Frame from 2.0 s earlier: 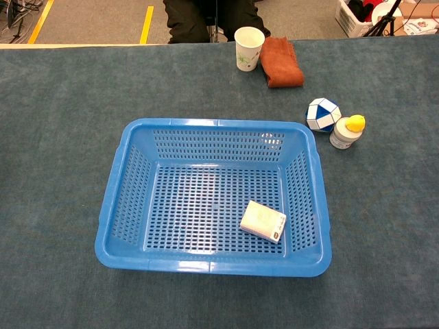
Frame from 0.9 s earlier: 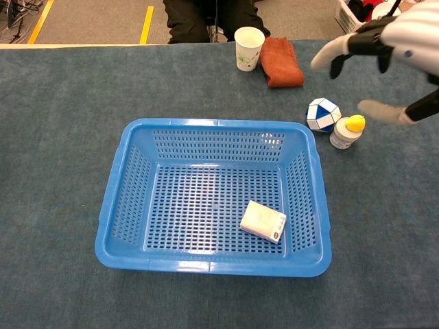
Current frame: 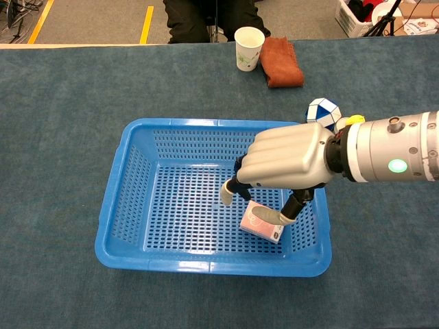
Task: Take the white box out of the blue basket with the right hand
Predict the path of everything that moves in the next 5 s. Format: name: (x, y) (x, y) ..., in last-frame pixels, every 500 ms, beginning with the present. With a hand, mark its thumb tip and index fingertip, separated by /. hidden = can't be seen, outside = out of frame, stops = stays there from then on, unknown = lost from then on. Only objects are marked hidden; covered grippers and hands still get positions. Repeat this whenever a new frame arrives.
small white and pink box: (263, 221) (263, 221) (263, 221) (263, 221) (263, 221) (261, 220) (260, 219) (260, 219) (260, 219) (249, 217) (228, 213)
right robot hand: (254, 210)/(226, 202) (260, 221)/(244, 220) (250, 223)/(239, 222) (234, 217)/(222, 215) (248, 226)/(238, 225) (246, 223)/(237, 222) (229, 211)/(219, 208) (249, 216)/(239, 215) (256, 224)/(249, 223) (238, 219)/(230, 216) (221, 210)/(197, 203)

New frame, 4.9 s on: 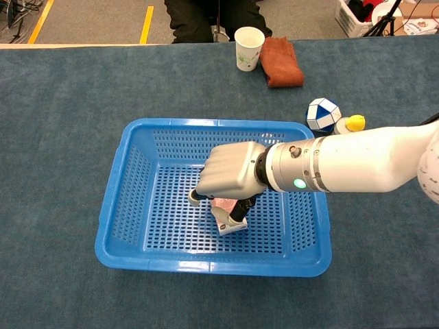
small white and pink box: (228, 213) (228, 213) (228, 213) (228, 213) (228, 213) (228, 213) (226, 209) (237, 175) (296, 103) (315, 108) (264, 145)
right robot hand: (213, 210)/(196, 204) (255, 210)/(200, 197) (257, 211)/(202, 202) (253, 212)/(203, 207) (248, 211)/(203, 208) (242, 210)/(205, 209) (239, 206)/(206, 206) (253, 175)/(216, 167) (314, 114)/(283, 88) (352, 107)/(317, 66) (378, 90)/(335, 21)

